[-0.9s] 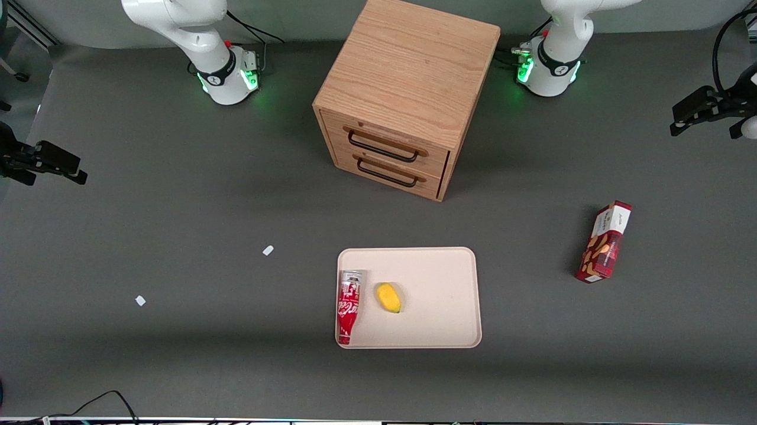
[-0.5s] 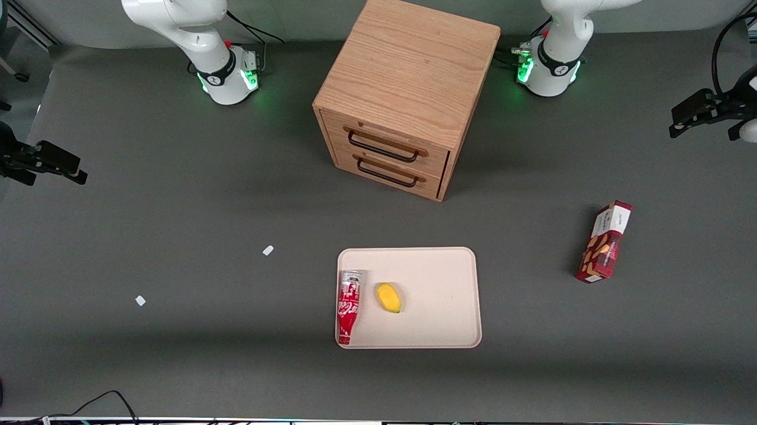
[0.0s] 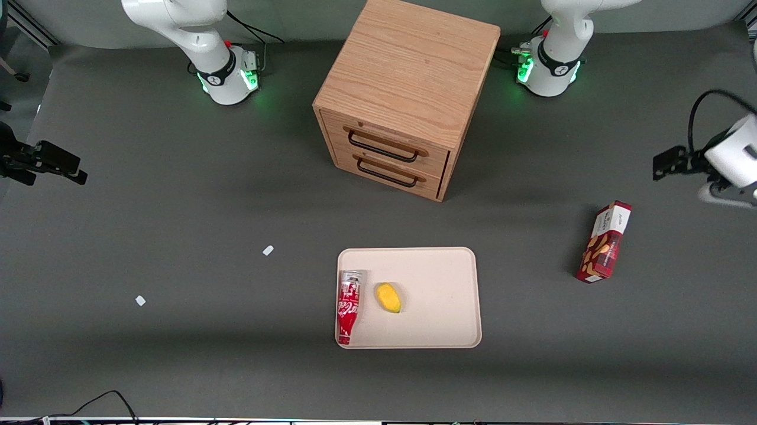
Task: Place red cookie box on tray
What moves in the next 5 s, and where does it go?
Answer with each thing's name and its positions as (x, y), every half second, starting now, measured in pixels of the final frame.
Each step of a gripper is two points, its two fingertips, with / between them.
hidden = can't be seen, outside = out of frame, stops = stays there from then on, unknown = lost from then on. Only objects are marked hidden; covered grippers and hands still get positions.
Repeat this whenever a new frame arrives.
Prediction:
red cookie box: (604, 242) (604, 242) (604, 242) (604, 242) (611, 241) (636, 234) (620, 227) (542, 258) (482, 282) (470, 289) (468, 289)
gripper: (655, 176)/(706, 183) (625, 225)/(665, 237) (593, 237)/(627, 250) (594, 243)/(608, 249) (600, 246)/(606, 248) (636, 244)/(642, 246) (628, 231)/(636, 232) (539, 264)/(546, 264) (477, 289)/(483, 290) (466, 297)/(472, 297) (455, 298)/(481, 300)

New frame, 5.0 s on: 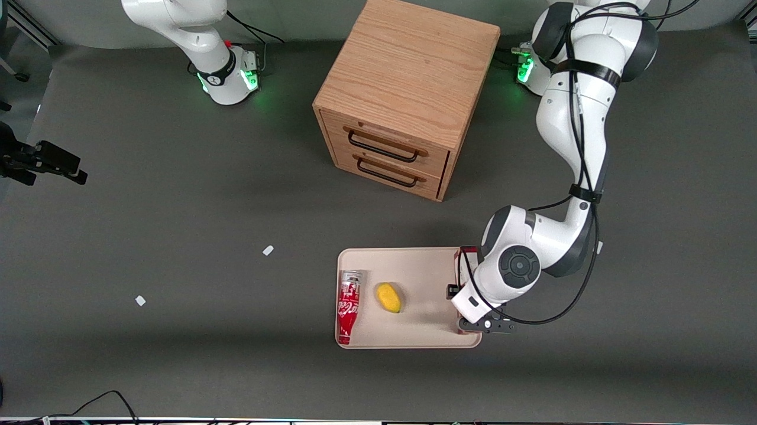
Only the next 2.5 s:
gripper: (455, 298)/(480, 300) (452, 301)/(487, 303) (484, 304)/(522, 302) (598, 245)/(639, 241) (683, 165)/(734, 161) (702, 137)/outside

